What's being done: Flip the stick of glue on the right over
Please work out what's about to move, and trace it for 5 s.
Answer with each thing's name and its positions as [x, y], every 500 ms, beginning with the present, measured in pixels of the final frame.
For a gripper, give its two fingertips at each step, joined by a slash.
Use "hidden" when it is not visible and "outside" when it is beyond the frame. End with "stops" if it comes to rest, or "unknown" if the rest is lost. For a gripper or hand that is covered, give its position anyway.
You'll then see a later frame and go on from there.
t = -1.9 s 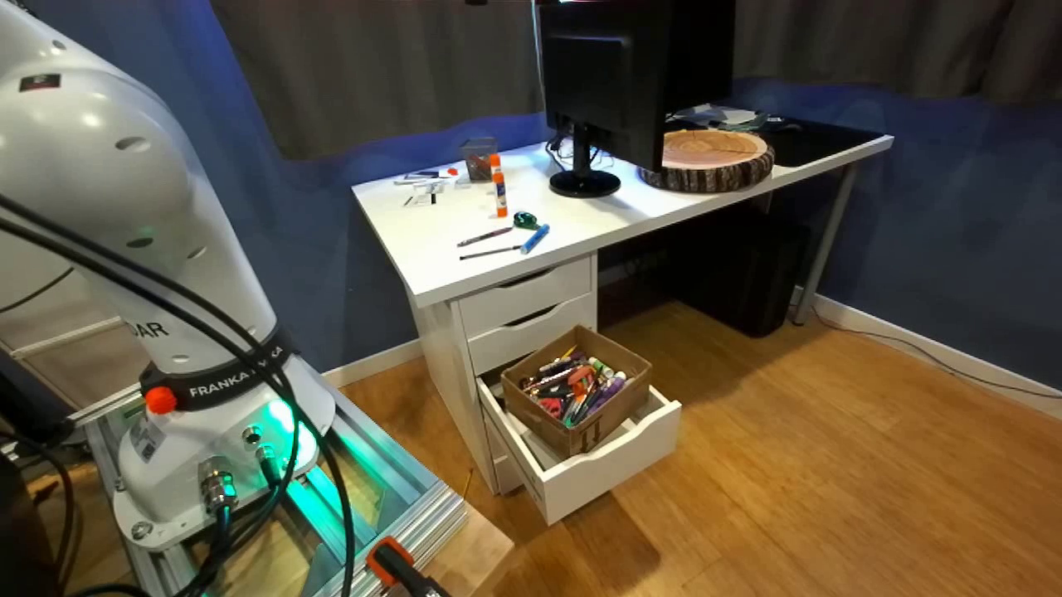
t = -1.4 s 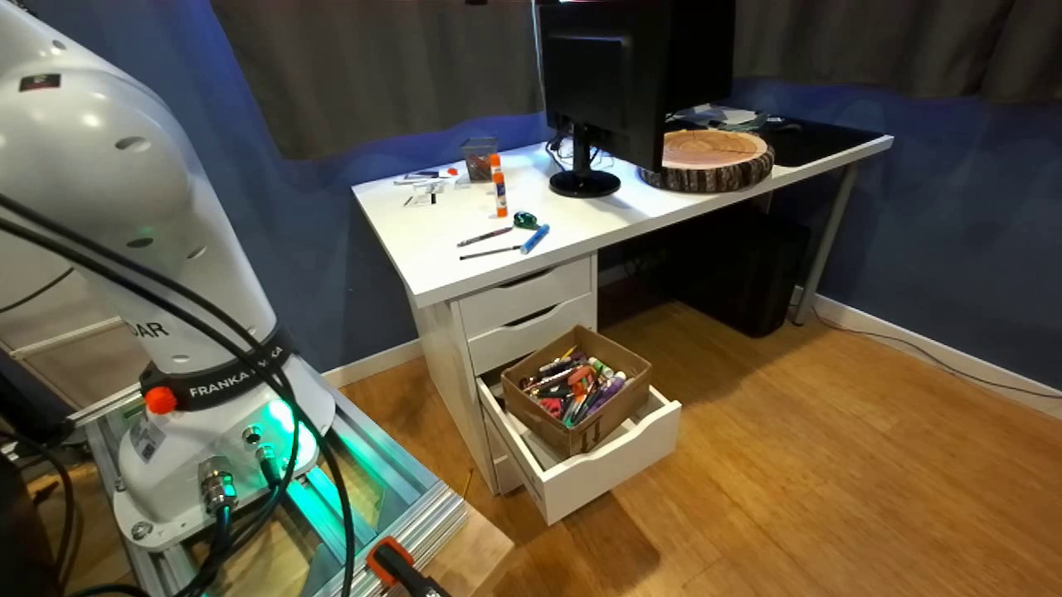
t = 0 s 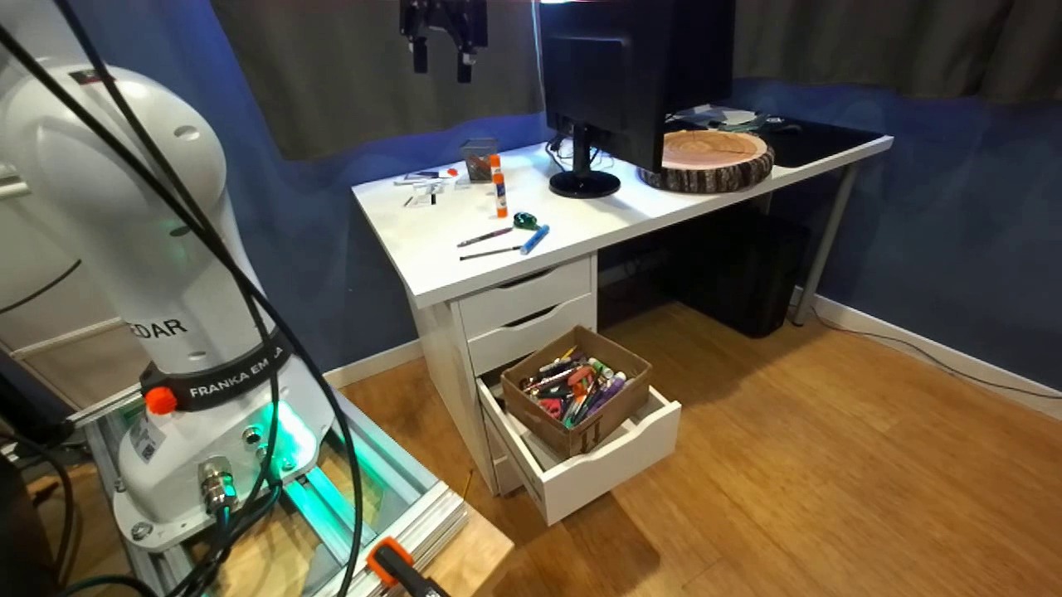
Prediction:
gripper: [466, 81]/[426, 72] [467, 80]/[427, 71] [465, 75]/[429, 57] [475, 78]/[451, 65] [500, 102]/[475, 99] [505, 111]/[478, 111] [519, 154]/[496, 150] [522, 170]/[513, 167] [515, 171]/[515, 171] [510, 176]/[510, 176] [502, 178]/[502, 178]

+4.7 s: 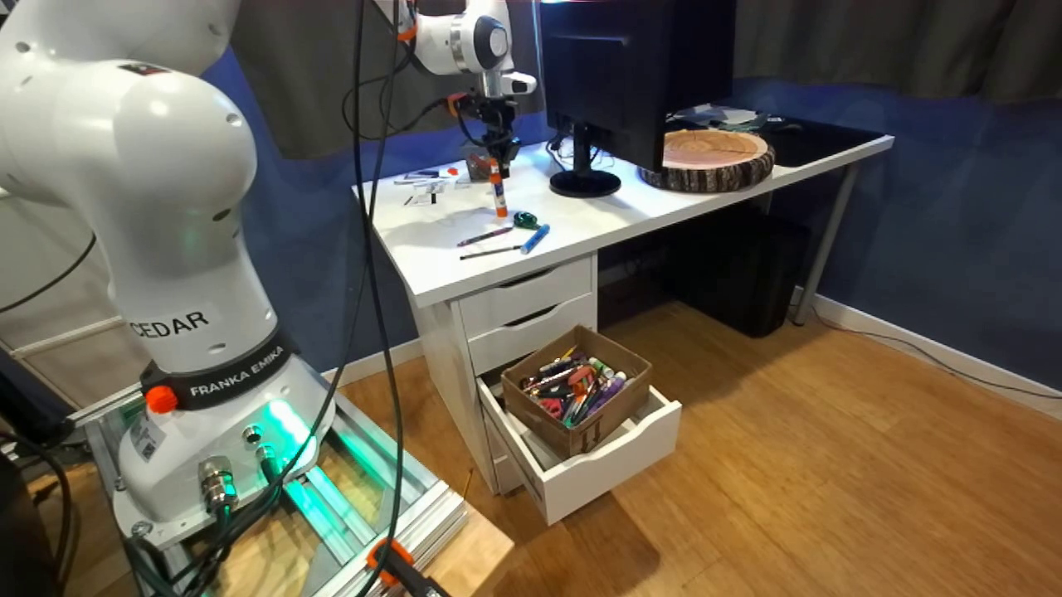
glue stick with orange cap: [499, 196] [490, 199] [479, 221] [484, 223] stops
gripper: [507, 176]/[506, 176] [497, 180]/[497, 180] [494, 181]/[494, 181] [493, 179]/[482, 176] [502, 174]/[479, 172] [503, 171]/[477, 168] [478, 183]/[456, 178] [478, 178]/[465, 174] [479, 179]/[466, 174] [480, 182]/[467, 178] [490, 192]/[477, 186]

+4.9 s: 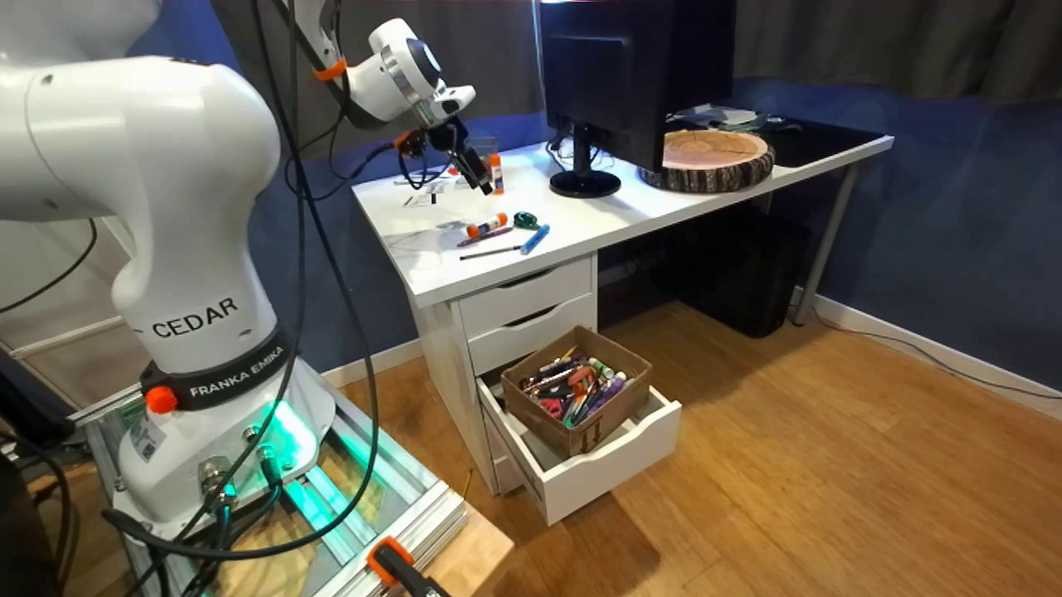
glue stick with orange cap: [488, 226] [488, 226] [488, 226] [488, 226] [488, 226] [488, 226] [487, 225] [481, 222] [477, 208] [469, 179] [478, 158]
gripper: [489, 190]/[477, 185] [487, 189]/[473, 178] [491, 183]/[477, 173] [493, 208]/[480, 199] [499, 219]/[485, 209] [499, 222]/[486, 213] [496, 227]/[485, 219] [493, 225]/[488, 221] [491, 210]/[486, 207] [478, 176]/[473, 172] [485, 150]/[480, 149]

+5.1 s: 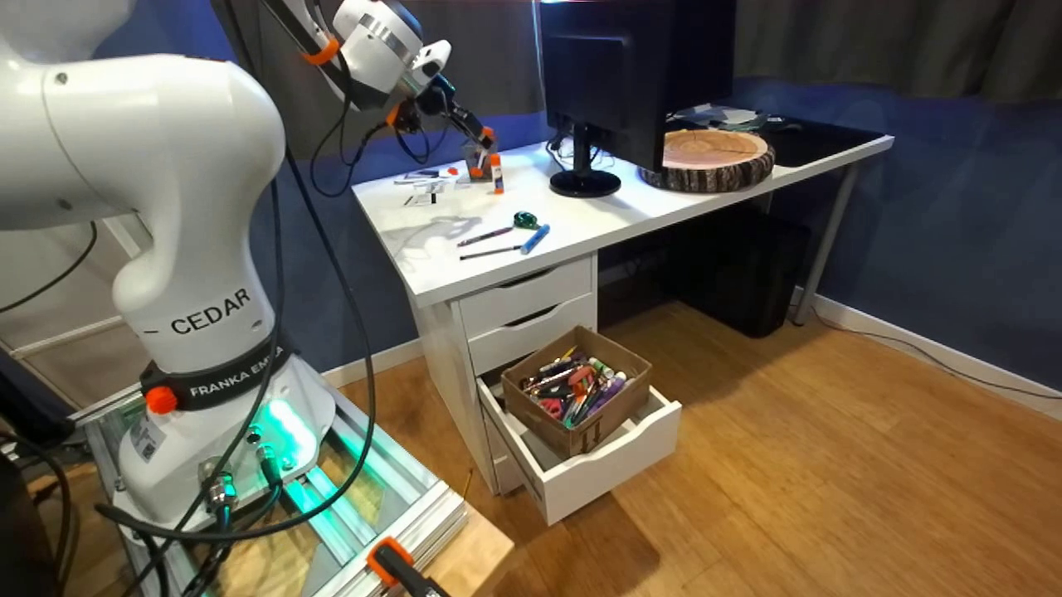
glue stick with orange cap: [481, 153] [489, 153] [499, 154] [499, 158] [500, 165] [501, 173] [504, 176] stops
gripper: [489, 143]/[484, 142] [491, 141]/[487, 140] [507, 142]/[500, 142] [502, 142]/[495, 143] [504, 146]/[496, 148] [506, 152]/[498, 153] [508, 161]/[500, 161] [512, 166]/[500, 166] [519, 166]/[493, 166] [514, 166]/[487, 164] [507, 169]/[480, 164]

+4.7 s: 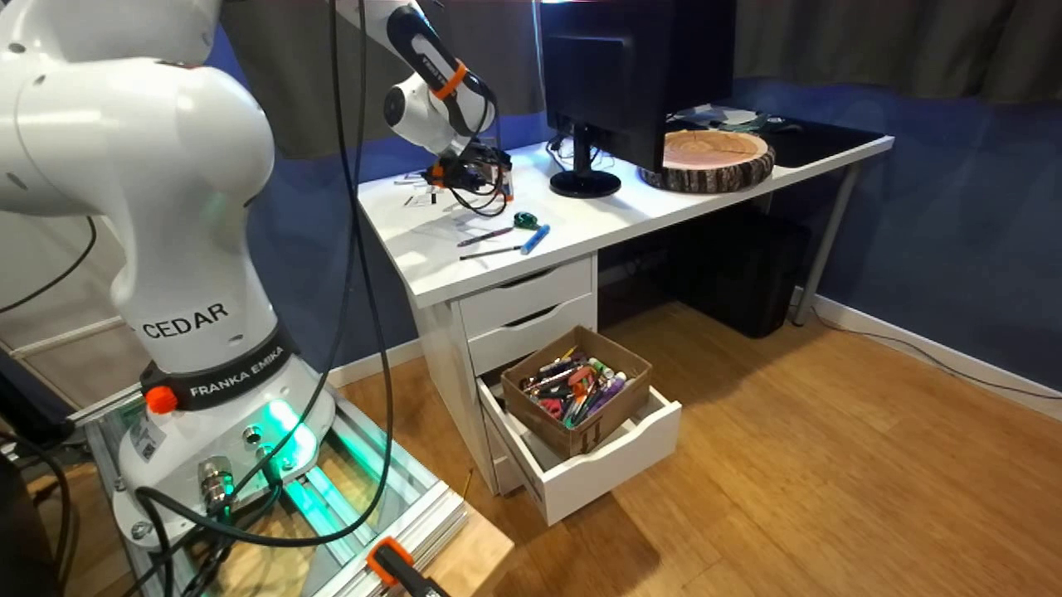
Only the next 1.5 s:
gripper: [508, 166]/[481, 163] [504, 177]/[477, 169] [486, 179]/[457, 169] [453, 138]/[421, 128]

